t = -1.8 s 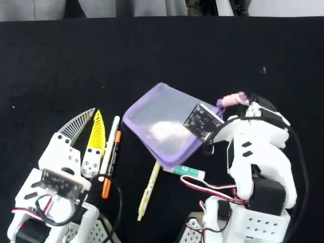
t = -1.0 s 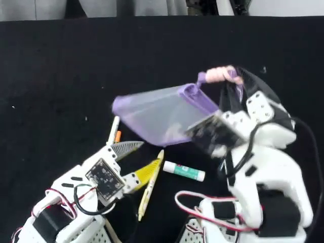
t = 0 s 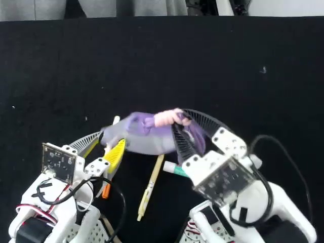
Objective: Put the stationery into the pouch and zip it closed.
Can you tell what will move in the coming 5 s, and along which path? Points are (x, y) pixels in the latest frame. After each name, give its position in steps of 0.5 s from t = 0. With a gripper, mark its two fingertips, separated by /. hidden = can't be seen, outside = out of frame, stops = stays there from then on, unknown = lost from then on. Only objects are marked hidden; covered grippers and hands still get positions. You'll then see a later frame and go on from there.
purple mesh zipper pouch: (144, 134) (148, 148) (148, 154) (146, 155) (147, 155) (147, 154) (144, 134) (134, 139) (124, 144) (115, 142) (123, 135)
left gripper: (103, 131)/(125, 139) (89, 126)/(114, 134) (92, 139)/(117, 157) (108, 155)/(128, 182) (128, 146)/(141, 174) (135, 141)/(148, 167) (132, 136)/(139, 150) (121, 142)/(129, 156) (106, 145)/(116, 163) (90, 147)/(109, 162) (104, 136)/(121, 147)
right gripper: (172, 120)/(180, 109) (173, 127)/(180, 116) (173, 130)/(180, 119) (173, 130)/(180, 119) (173, 130)/(180, 119) (173, 130)/(180, 119) (177, 126)/(185, 114) (197, 99)/(206, 88) (197, 86)/(206, 77) (200, 84)/(224, 79) (214, 97)/(245, 82)

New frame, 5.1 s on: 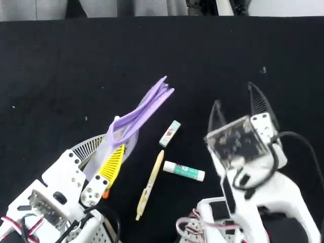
purple mesh zipper pouch: (125, 134) (125, 134) (125, 134) (126, 131) (126, 131) (126, 131) (126, 131) (126, 131) (126, 131) (126, 131) (145, 132)
left gripper: (108, 134)/(125, 144) (107, 134)/(124, 142) (105, 135)/(124, 140) (104, 134)/(124, 138) (104, 134)/(124, 138) (104, 134)/(124, 138) (104, 134)/(124, 138) (104, 134)/(124, 138) (104, 134)/(124, 138) (104, 134)/(124, 138) (84, 145)/(119, 162)
right gripper: (218, 100)/(250, 83) (195, 96)/(224, 78) (172, 92)/(199, 73) (153, 103)/(178, 84) (150, 100)/(171, 80) (151, 105)/(168, 90) (154, 109)/(178, 90) (154, 106)/(167, 96) (152, 100)/(167, 89) (153, 104)/(163, 97) (169, 105)/(178, 98)

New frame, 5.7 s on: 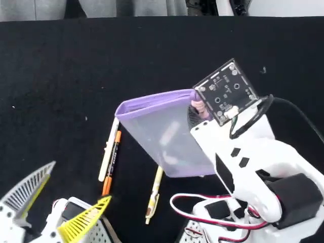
purple mesh zipper pouch: (171, 134) (177, 112) (183, 91) (190, 73) (206, 70) (208, 70) (208, 71) (208, 71) (205, 71) stops
white pen: (109, 148) (109, 148) (109, 148) (109, 148) (109, 148) (108, 148) (106, 148) (104, 147) (103, 143) (104, 138) (105, 134)
orange and black marker: (112, 165) (112, 165) (112, 165) (112, 165) (112, 165) (110, 164) (109, 164) (107, 163) (105, 159) (110, 156) (117, 155)
left gripper: (56, 161)/(111, 196) (70, 154)/(119, 186) (84, 147)/(127, 175) (97, 139)/(135, 162) (108, 131)/(144, 141) (108, 129)/(139, 136) (105, 130)/(129, 135) (103, 130)/(120, 134) (104, 127)/(116, 131) (105, 119)/(117, 120) (98, 106)/(113, 106)
right gripper: (191, 105)/(200, 98) (196, 84)/(206, 78) (201, 63)/(213, 57) (208, 45)/(221, 40) (224, 40)/(238, 36) (225, 38)/(240, 35) (224, 38)/(238, 34) (222, 37)/(236, 33) (218, 37)/(233, 33) stops

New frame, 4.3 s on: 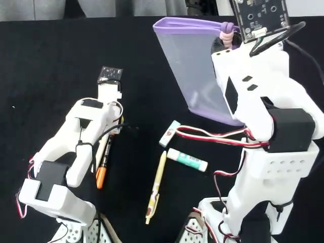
purple mesh zipper pouch: (204, 71) (204, 71) (204, 71) (204, 71) (204, 71) (204, 71) (200, 72) (191, 73) (183, 77) (174, 82) (165, 86)
white pen: (103, 141) (105, 134) (106, 134) (106, 133) (107, 132) (106, 131) (103, 113) (95, 67) (94, 51) (93, 35) (93, 19)
orange and black marker: (106, 156) (117, 155) stops
left gripper: (105, 125)/(116, 128) (104, 109)/(117, 108) (88, 101)/(108, 102) (96, 108)/(113, 110) (102, 114)/(117, 116) (105, 114)/(115, 116) (101, 94)/(108, 95) (87, 42)/(96, 41) (78, 28)/(88, 27) (68, 14)/(80, 14) (59, 0)/(72, 0)
right gripper: (217, 37)/(231, 33) (217, 37)/(231, 33) (217, 37)/(231, 33) (217, 37)/(231, 33) (217, 37)/(231, 33) (217, 37)/(231, 33) (213, 39)/(227, 35) (201, 44)/(215, 38) (193, 48)/(206, 42) (184, 52)/(198, 45) (176, 56)/(189, 49)

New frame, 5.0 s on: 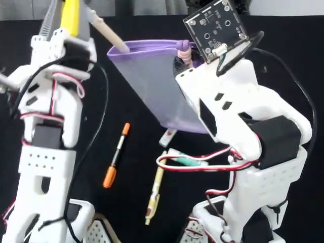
purple mesh zipper pouch: (165, 86) (167, 87) (172, 86) (187, 80) (193, 78) (192, 78) (191, 79) (191, 79) (191, 79) (183, 87) (187, 90)
white pen: (93, 19) (128, 66) (159, 102) (173, 94) (177, 91) (176, 91) (175, 93) (175, 93) (175, 93) (168, 99) (175, 99)
orange and black marker: (117, 155) (117, 155) (117, 155) (117, 155) (117, 155) (117, 155) (109, 148) (92, 73) (85, 16) (116, 17) (149, 64)
left gripper: (59, 0)/(72, 0) (89, 19)/(109, 17) (113, 42)/(137, 40) (108, 82)/(130, 83) (110, 112)/(128, 114) (117, 135)/(129, 137) (110, 128)/(117, 130) (88, 43)/(95, 43) (51, 0)/(61, 0) (98, 0)/(105, 0) (115, 25)/(128, 20)
right gripper: (176, 56)/(189, 49) (177, 56)/(190, 49) (181, 55)/(194, 48) (195, 49)/(208, 43) (200, 47)/(214, 41) (200, 47)/(214, 41) (200, 47)/(214, 41) (200, 47)/(214, 41) (200, 47)/(214, 41) (185, 55)/(198, 48) (185, 55)/(197, 48)

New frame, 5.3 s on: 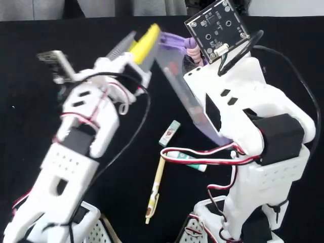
purple mesh zipper pouch: (197, 91) (190, 92) (217, 83) (246, 77) (248, 81) (249, 82) (222, 83) (192, 96) (168, 109) (170, 115) (175, 120)
white pen: (182, 96) (169, 99) (200, 85) (231, 77) (230, 82) (230, 83) (204, 87) (175, 102) (151, 116) (155, 123) (164, 130)
orange and black marker: (186, 93) (177, 97) (208, 85) (238, 79) (238, 84) (238, 85) (211, 87) (183, 101) (160, 114) (165, 122) (175, 132)
small mint eraser: (170, 134) (170, 134) (170, 134) (170, 134) (170, 132) (164, 114) (104, 45) (79, 32) (78, 36) (114, 51) (138, 69)
left gripper: (135, 31)/(156, 24) (71, 73)/(92, 60) (142, 119)/(161, 126) (161, 132)/(177, 140) (167, 127)/(177, 133) (162, 107)/(172, 113) (101, 39)/(115, 38) (70, 25)/(83, 21) (64, 28)/(75, 22) (102, 43)/(115, 38) (127, 60)/(143, 56)
right gripper: (185, 55)/(198, 48) (205, 50)/(218, 43) (230, 42)/(244, 37) (259, 36)/(273, 33) (265, 36)/(279, 33) (266, 36)/(280, 33) (233, 40)/(248, 35) (200, 59)/(215, 50) (174, 79)/(189, 65) (170, 80)/(186, 66) (170, 80)/(185, 66)

